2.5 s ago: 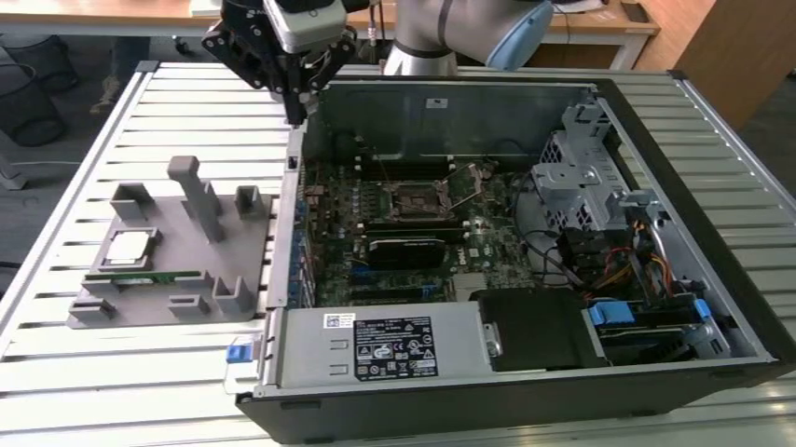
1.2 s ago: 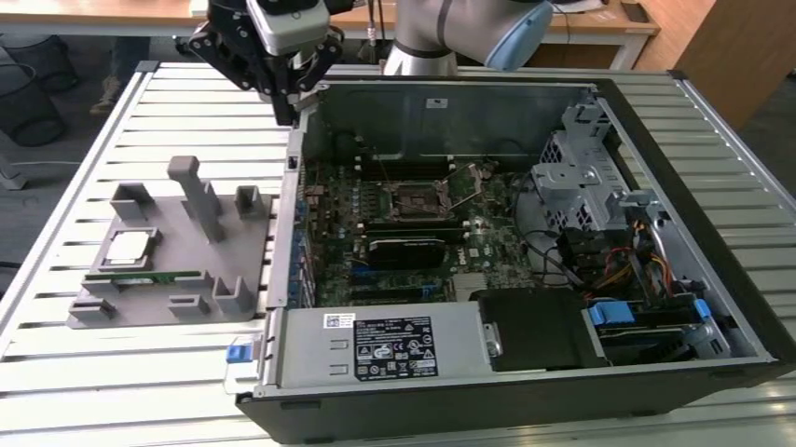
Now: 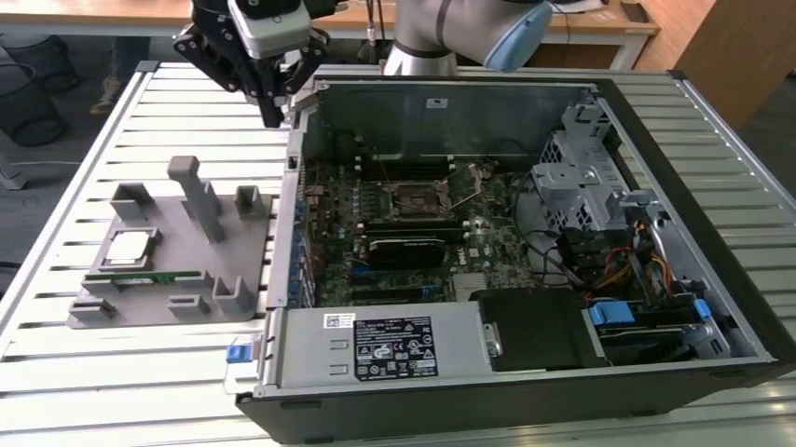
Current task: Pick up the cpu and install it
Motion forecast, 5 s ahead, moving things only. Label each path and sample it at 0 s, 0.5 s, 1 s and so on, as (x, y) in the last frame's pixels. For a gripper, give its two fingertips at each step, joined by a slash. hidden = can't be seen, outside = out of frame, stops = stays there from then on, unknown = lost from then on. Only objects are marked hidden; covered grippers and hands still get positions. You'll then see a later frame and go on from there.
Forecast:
gripper: (279, 128)/(278, 128) (276, 129)/(275, 129) (273, 129)/(272, 129) (270, 129)/(269, 129) (267, 130)/(266, 130) (264, 130)/(263, 130) (261, 131)/(261, 131) (258, 131)/(258, 131) (237, 134)/(236, 134) (231, 135)/(231, 135) (229, 135)/(228, 135)

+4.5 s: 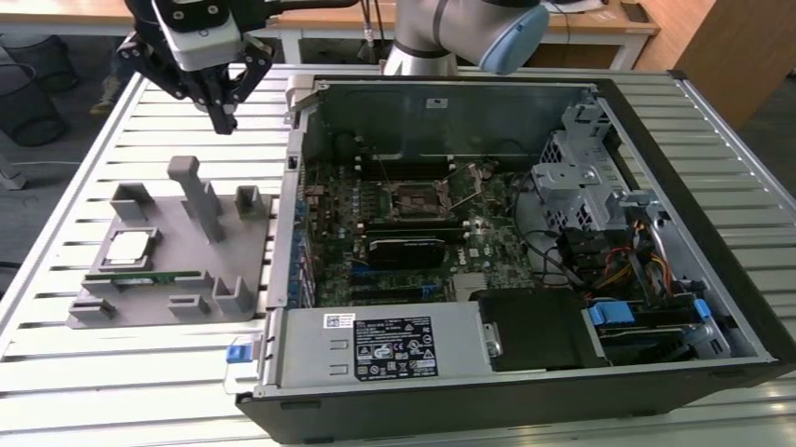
gripper: (231, 135)/(231, 135) (229, 135)/(228, 135) (226, 136)/(225, 135) (223, 136)/(223, 136) (221, 136)/(220, 136) (218, 137)/(217, 137) (215, 137)/(214, 137) (208, 138)/(207, 138) (205, 138)/(204, 138) (202, 139)/(201, 139) (197, 139)/(196, 139)

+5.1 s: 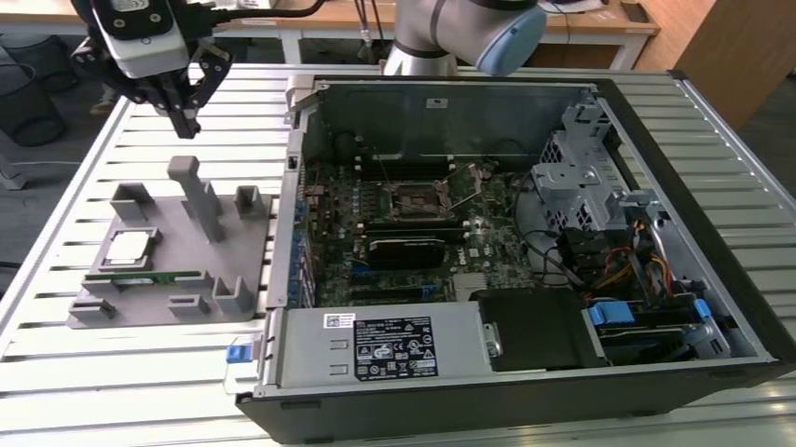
gripper: (196, 139)/(195, 139) (189, 139)/(188, 139) (183, 139)/(182, 139) (179, 140)/(178, 140) (172, 140)/(171, 140) (167, 141)/(167, 141) (163, 141)/(162, 141) (158, 142)/(158, 142) (154, 142)/(153, 142) (149, 142)/(149, 142) (142, 142)/(142, 142)

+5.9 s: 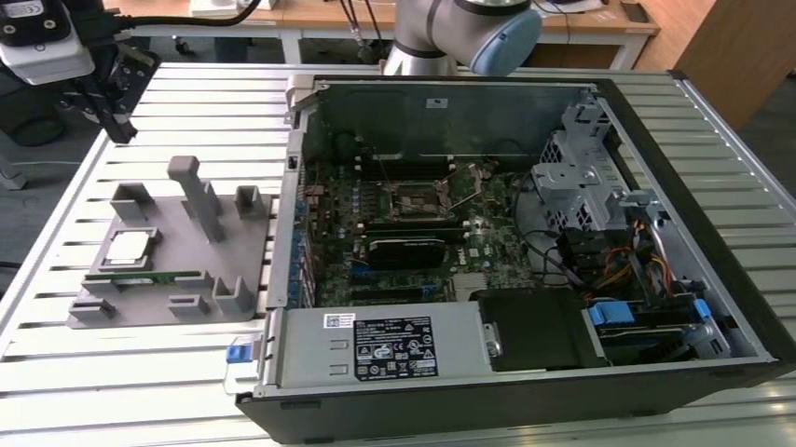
gripper: (131, 143)/(131, 143) (126, 143)/(125, 143) (119, 144)/(119, 144) (113, 144)/(113, 144) (108, 145)/(107, 145) (103, 145)/(102, 145) (95, 146)/(95, 146) (88, 146)/(87, 146) (82, 147)/(81, 147) (77, 148)/(76, 148) (72, 149)/(72, 149)

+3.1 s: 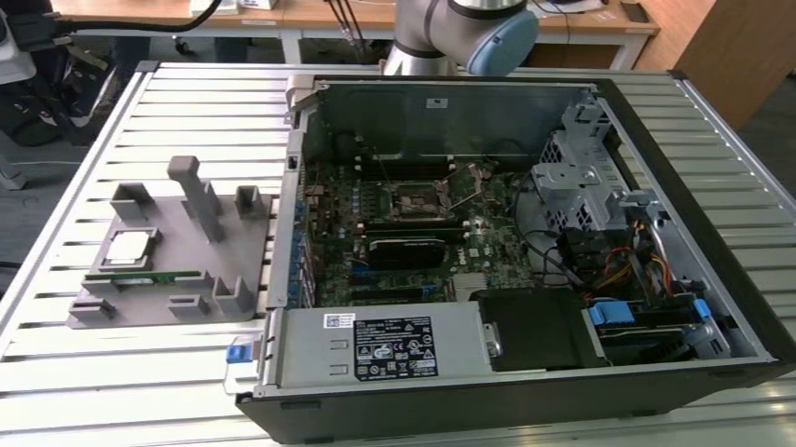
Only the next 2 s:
gripper: (94, 146)/(93, 146) (87, 146)/(86, 146) (81, 147)/(80, 147) (76, 148)/(76, 148) (71, 149)/(71, 149)

